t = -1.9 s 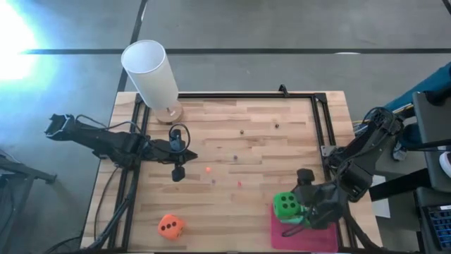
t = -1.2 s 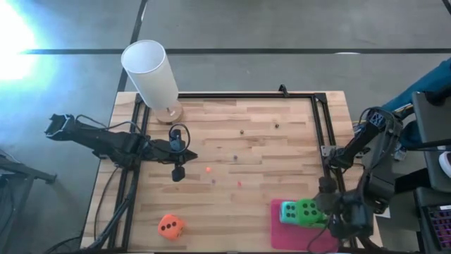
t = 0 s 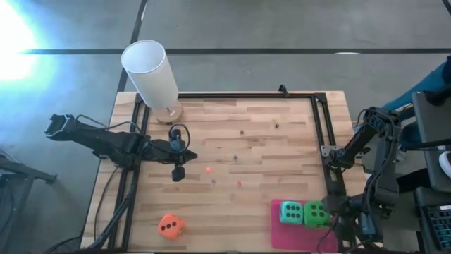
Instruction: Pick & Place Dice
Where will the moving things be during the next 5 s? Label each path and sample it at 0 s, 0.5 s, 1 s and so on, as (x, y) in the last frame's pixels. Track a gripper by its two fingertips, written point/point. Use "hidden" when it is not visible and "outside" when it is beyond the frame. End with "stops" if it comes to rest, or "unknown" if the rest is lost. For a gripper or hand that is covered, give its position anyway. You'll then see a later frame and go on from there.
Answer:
robot's left gripper: (197, 155)/(197, 157) (197, 155)/(197, 157) (197, 155)/(197, 157) (197, 155)/(197, 157) (197, 155)/(197, 157) (197, 155)/(197, 157) (197, 155)/(197, 157) (197, 155)/(197, 157) (197, 155)/(197, 157) (197, 155)/(197, 157) (194, 164)/(194, 165)
robot's right gripper: (323, 224)/(321, 204) (323, 224)/(320, 203) (325, 225)/(322, 206) (324, 227)/(321, 205) (325, 227)/(323, 204) (322, 225)/(320, 202) (305, 211)/(307, 188) (283, 185)/(292, 164) (276, 169)/(288, 151) (271, 175)/(280, 156) (262, 182)/(269, 162)

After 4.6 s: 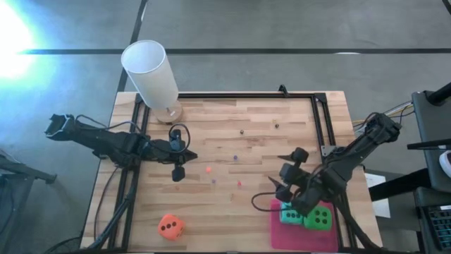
large orange die: (171, 227) (171, 227) (171, 227) (171, 227) (171, 227) (180, 222) (190, 217) (203, 206) (203, 206) (205, 203) (215, 191)
robot's left gripper: (197, 155)/(197, 157) (192, 167)/(192, 168) (180, 185)/(180, 187) (159, 215)/(160, 216) (155, 233)/(155, 234) (155, 238)/(156, 239) (180, 219)/(180, 220) (197, 192)/(198, 194) (190, 207)/(190, 209) (193, 220)/(193, 221) (206, 207)/(206, 209)
robot's right gripper: (268, 176)/(277, 157) (262, 184)/(267, 164) (253, 191)/(255, 170) stops

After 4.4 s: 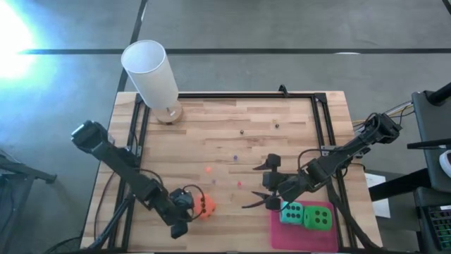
large orange die: (203, 206) (213, 193) (223, 180) (230, 170) stops
robot's left gripper: (191, 219)/(191, 221) (203, 212)/(203, 213) (216, 184)/(216, 185) (219, 168)/(219, 169) (210, 170)/(210, 171) (203, 175)/(203, 177) stops
robot's right gripper: (252, 191)/(253, 170) (251, 191)/(253, 170) (251, 191)/(253, 170) (251, 191)/(253, 170) (248, 177)/(253, 158) (242, 175)/(246, 157) (230, 179)/(235, 160) (227, 174)/(233, 156) (227, 175)/(234, 157) stops

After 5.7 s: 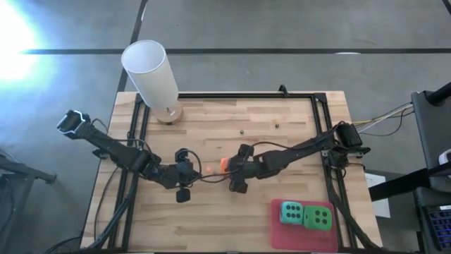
robot's right gripper: (229, 175)/(234, 158) (230, 175)/(234, 158) (230, 176)/(234, 159) (230, 177)/(233, 159) (231, 177)/(235, 159) (232, 180)/(235, 162) stops

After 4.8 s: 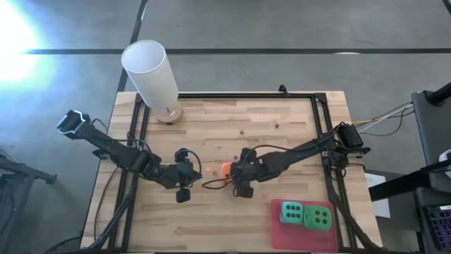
robot's right gripper: (236, 182)/(238, 164) (232, 180)/(234, 161) (232, 179)/(233, 161) (230, 179)/(231, 161) stops

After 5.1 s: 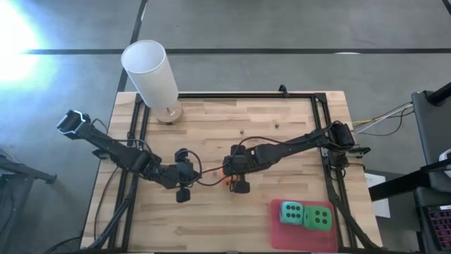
large orange die: (231, 175) (231, 175) (231, 175) (233, 175) (235, 174) (239, 176) (257, 188) (278, 200) (291, 207) stops
robot's right gripper: (232, 182)/(231, 164) (232, 183)/(231, 165) (232, 183)/(231, 165) (231, 183)/(231, 166) (231, 180)/(230, 163) (240, 183)/(238, 165) (258, 197)/(258, 177) (284, 209)/(285, 189) (296, 218)/(296, 197) stops

